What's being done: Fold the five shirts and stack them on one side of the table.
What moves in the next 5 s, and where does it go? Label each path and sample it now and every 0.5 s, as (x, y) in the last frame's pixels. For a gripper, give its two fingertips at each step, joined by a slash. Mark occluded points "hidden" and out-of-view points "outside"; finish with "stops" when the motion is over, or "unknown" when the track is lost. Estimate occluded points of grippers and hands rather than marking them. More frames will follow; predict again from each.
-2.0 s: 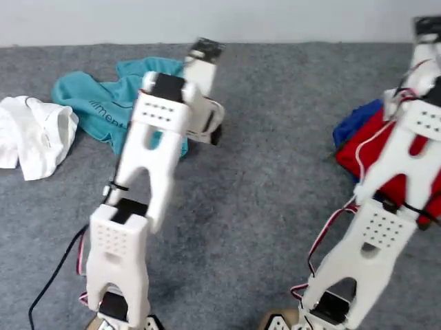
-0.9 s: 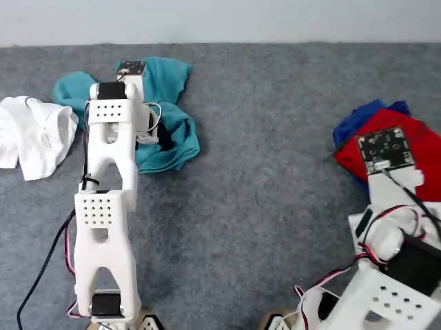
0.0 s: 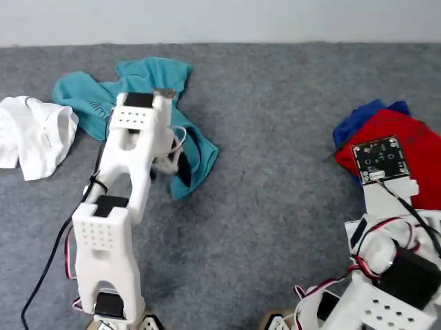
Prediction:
teal shirt: (138, 117) (138, 117) (138, 117) (131, 118) (124, 118) (129, 134) (134, 149) (141, 158) (193, 172) (203, 182) (203, 182)
left gripper: (153, 180)/(188, 186) (152, 190)/(188, 197) (176, 195)/(186, 199) (146, 174)/(157, 179) (116, 153)/(127, 159) (139, 161)/(149, 167) (162, 170)/(171, 174) (227, 176)/(236, 179) (284, 187)/(292, 188) (217, 168)/(241, 168) (158, 200)/(182, 211)
right gripper: (365, 232)/(386, 230) (365, 232)/(386, 230) (365, 232)/(386, 230) (358, 237)/(378, 235) (350, 241)/(369, 239) (323, 222)/(342, 219) (295, 204)/(314, 199) (303, 191)/(322, 187) (318, 191)/(338, 187) (311, 191)/(331, 187) (311, 191)/(331, 187)

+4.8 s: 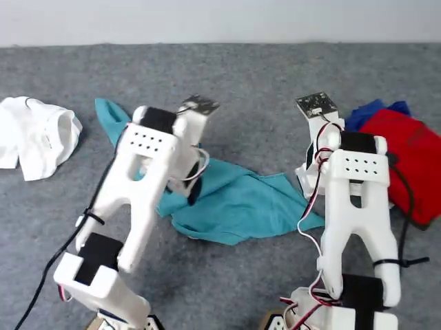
teal shirt: (203, 182) (203, 182) (203, 182) (199, 181) (192, 179) stops
left gripper: (165, 192)/(191, 204) (147, 210)/(169, 221) (161, 212)/(170, 216) (141, 177)/(149, 179) (114, 159)/(121, 159) (108, 173)/(115, 173) (108, 183)/(117, 184) (110, 190)/(118, 191) (126, 192)/(135, 194) (130, 192)/(139, 194) (130, 192)/(139, 194)
right gripper: (311, 191)/(331, 187) (311, 191)/(331, 187) (311, 192)/(331, 188) (311, 193)/(330, 189) (302, 193)/(321, 189) (284, 198)/(302, 193) (272, 201)/(290, 194) (273, 184)/(292, 178) (271, 207)/(290, 199) (259, 206)/(271, 203) (260, 200)/(270, 198)

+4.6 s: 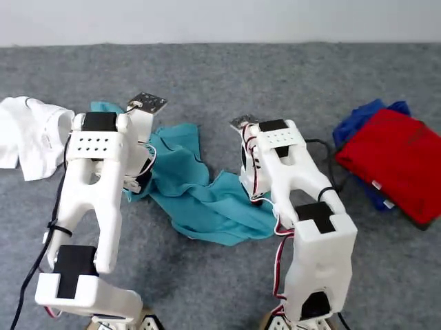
teal shirt: (190, 179) (191, 179) (192, 179) (216, 170) (242, 159) (233, 176) (243, 202) (251, 175) (258, 148) (239, 145) (230, 145)
left gripper: (130, 192)/(139, 194) (130, 192)/(139, 194) (130, 192)/(139, 194) (130, 174)/(138, 175) (117, 134)/(125, 136) (68, 121)/(79, 133) (62, 122)/(74, 135) (75, 81)/(86, 94) (87, 40)/(98, 52) (80, 39)/(91, 54) (48, 45)/(62, 62)
right gripper: (256, 204)/(267, 202) (261, 199)/(271, 197) (266, 194)/(275, 192) (306, 162)/(315, 159) (354, 134)/(367, 132) (389, 174)/(406, 171) (429, 204)/(439, 208) (421, 136)/(435, 129) (413, 67)/(430, 51) (375, 79)/(387, 62) (394, 92)/(402, 74)

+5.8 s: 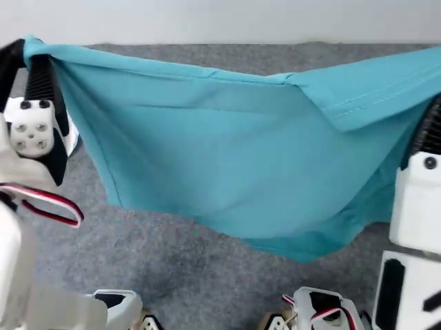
teal shirt: (234, 141) (233, 125) (229, 118) (220, 126) (221, 137) (219, 131) (227, 123) (232, 126) (229, 131) (225, 135) (229, 146)
left gripper: (23, 41)/(39, 56) (52, 36)/(66, 48) (85, 41)/(96, 49) (118, 59)/(126, 63) (127, 80)/(135, 83) (106, 69)/(114, 73) (54, 45)/(66, 50) (37, 50)/(50, 54) (48, 63)/(60, 66) (73, 70)/(83, 72) (78, 71)/(92, 73)
right gripper: (438, 96)/(440, 79) (408, 38)/(421, 31) (367, 10)/(383, 8) (318, 28)/(327, 25) (303, 54)/(312, 51) (316, 49)/(325, 46) (367, 48)/(383, 30) (390, 52)/(409, 29) (381, 47)/(399, 32) (360, 45)/(375, 38) (332, 53)/(342, 50)

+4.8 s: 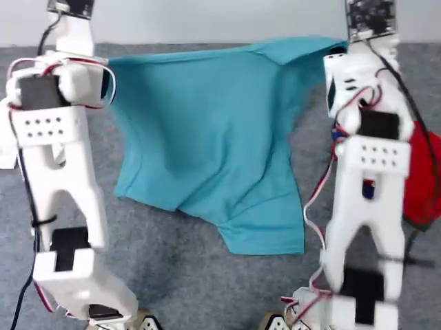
teal shirt: (222, 136) (238, 157) (238, 162) (238, 167) (237, 167) (232, 165) stops
left gripper: (99, 69)/(107, 72) (59, 76)/(80, 76) (105, 94)/(126, 94) (155, 130)/(177, 130) (128, 151)/(146, 153) (132, 158)/(141, 160) (119, 172)/(128, 173) stops
right gripper: (336, 48)/(347, 45) (326, 59)/(335, 56) (322, 75)/(331, 72) (324, 119)/(334, 117) (320, 126)/(332, 124) (298, 102)/(317, 98) (328, 131)/(346, 126) (320, 210)/(341, 206) (311, 221)/(331, 217) (302, 233)/(320, 227) (293, 245)/(306, 241)

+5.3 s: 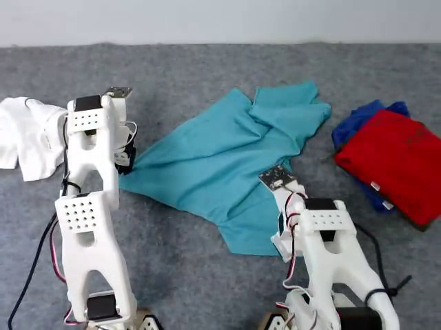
teal shirt: (232, 164) (232, 163) (233, 156) (238, 147) (240, 150) (240, 152) (241, 153) (243, 153) (249, 157) (252, 171) (253, 184)
left gripper: (119, 172)/(128, 173) (119, 172)/(128, 173) (113, 167)/(123, 168) (108, 157)/(123, 157) (131, 194)/(146, 198) (135, 202)/(150, 208) (141, 200)/(151, 205) (136, 186)/(144, 188) (126, 178)/(134, 182) (100, 180)/(107, 185) (80, 184)/(87, 192)
right gripper: (287, 253)/(296, 249) (290, 242)/(299, 238) (303, 210)/(312, 206) (323, 166)/(332, 163) (323, 176)/(332, 172) (321, 190)/(330, 186) (321, 195)/(330, 191) (322, 196)/(331, 192) (348, 188)/(361, 184) (371, 200)/(387, 201) (382, 210)/(401, 214)

